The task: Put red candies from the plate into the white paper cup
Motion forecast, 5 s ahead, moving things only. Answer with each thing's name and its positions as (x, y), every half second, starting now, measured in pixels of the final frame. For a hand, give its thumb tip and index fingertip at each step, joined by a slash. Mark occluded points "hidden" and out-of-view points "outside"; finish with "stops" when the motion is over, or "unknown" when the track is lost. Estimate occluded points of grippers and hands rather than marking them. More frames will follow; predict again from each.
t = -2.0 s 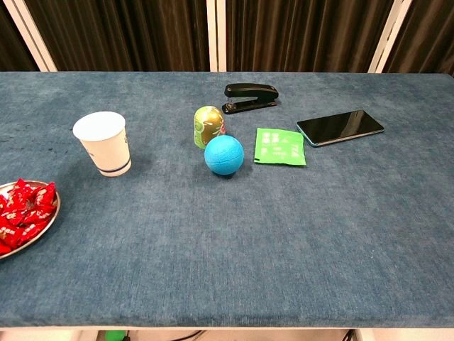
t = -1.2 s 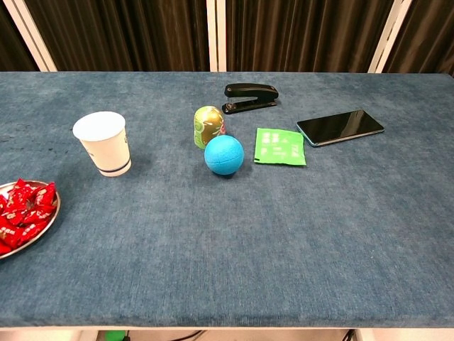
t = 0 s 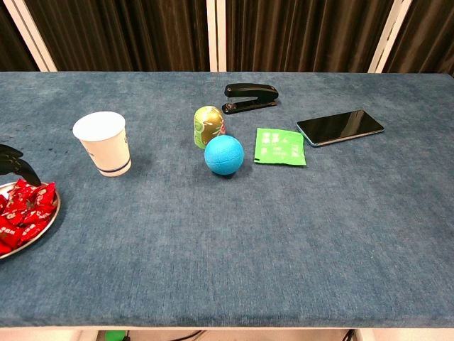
red wrapped candy: (9, 234) (9, 234) (9, 234) (7, 232) (10, 228) (13, 225) (14, 219) (7, 198) (17, 135) (74, 105) (84, 117)
red wrapped candy: (16, 203) (16, 203) (13, 203) (8, 204) (5, 204) stops
red wrapped candy: (21, 191) (20, 193) (16, 193) (11, 192) (9, 193) (8, 193) (11, 191) stops
five-fingered robot hand: (0, 227)/(39, 185) (0, 229)/(33, 193) (0, 230)/(31, 200) (0, 230)/(28, 203) (0, 229)/(22, 208) (2, 227)/(16, 211) (2, 222)/(10, 207) (1, 202)/(3, 188) (14, 141)/(11, 127) (68, 111)/(67, 99) (79, 121)/(76, 110)

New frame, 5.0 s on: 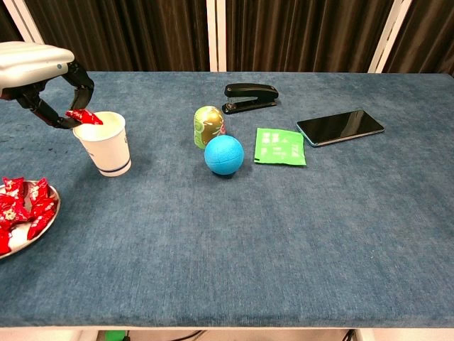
red wrapped candy: (5, 202) (5, 202) (5, 202) (5, 202) (5, 202) (7, 199) (7, 198) (9, 199) (10, 200) (6, 188) (15, 131)
five-fingered robot hand: (79, 121)/(76, 110) (84, 119)/(84, 113) (32, 118)/(40, 95) outside (0, 217)/(1, 176) (0, 218)/(3, 186) (0, 219)/(2, 191) (1, 214)/(1, 194) (2, 208)/(0, 193) (0, 196)/(0, 178) (14, 137)/(14, 121)

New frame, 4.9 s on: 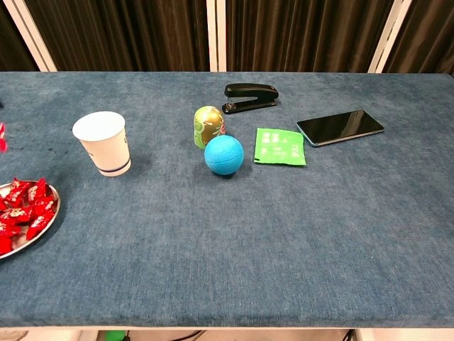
red wrapped candy: (0, 137) (73, 107) (102, 116) hidden hidden hidden hidden hidden hidden hidden hidden
red wrapped candy: (6, 229) (6, 229) (6, 229) (6, 229) (6, 229) (6, 229) (6, 229) (6, 229) (2, 230) (1, 158) (24, 110)
red wrapped candy: (18, 193) (18, 193) (18, 193) (18, 193) (18, 193) (18, 193) (18, 192) (24, 187) stops
five-fingered robot hand: (0, 143)/(0, 126) (68, 113)/(69, 99) (99, 119)/(99, 107) (79, 115)/(96, 100) outside (0, 234)/(6, 207) (0, 238)/(3, 217) (0, 238)/(1, 220) (0, 237)/(0, 220) (0, 165)/(0, 149) (23, 117)/(25, 102)

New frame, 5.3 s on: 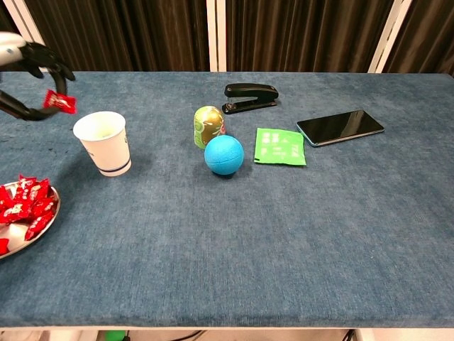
red wrapped candy: (60, 102) (80, 108) (100, 130) (104, 135) stops
red wrapped candy: (25, 189) (25, 189) (25, 189) (25, 189) (25, 189) (25, 189) (25, 190) (23, 193) (23, 194) (21, 175) (15, 136)
five-fingered robot hand: (58, 109)/(62, 95) (79, 115)/(82, 102) (82, 119)/(96, 93) (39, 157)/(51, 120) (1, 193)/(14, 148) (6, 197)/(36, 158) (13, 199)/(33, 175) (17, 200)/(29, 181) (19, 197)/(26, 181) (18, 177)/(22, 162) (8, 139)/(13, 121)

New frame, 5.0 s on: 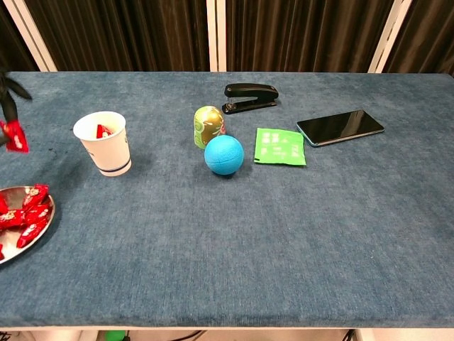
red wrapped candy: (15, 136) (70, 99) (97, 119) (106, 138) stops
five-fingered robot hand: (8, 139)/(13, 121) (63, 102)/(68, 83) (86, 111)/(96, 91) (58, 129)/(78, 102) outside outside outside outside outside outside (13, 119)/(12, 106)

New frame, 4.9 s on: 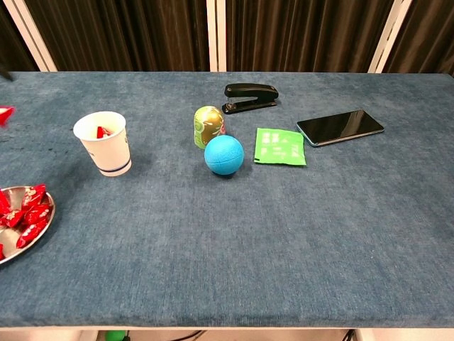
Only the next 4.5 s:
red wrapped candy: (1, 115) (69, 116) (88, 123) (98, 134) stops
red wrapped candy: (2, 202) (2, 202) (2, 202) (2, 202) (2, 202) (2, 202) (2, 202) (3, 208) (3, 213) (1, 214)
five-fingered robot hand: (0, 119)/(0, 106) (65, 117)/(62, 108) (83, 121)/(92, 110) (45, 134)/(70, 103) (0, 195)/(1, 151) outside (0, 224)/(0, 196) (0, 227)/(2, 201) (0, 227)/(4, 205) (0, 226)/(5, 207)

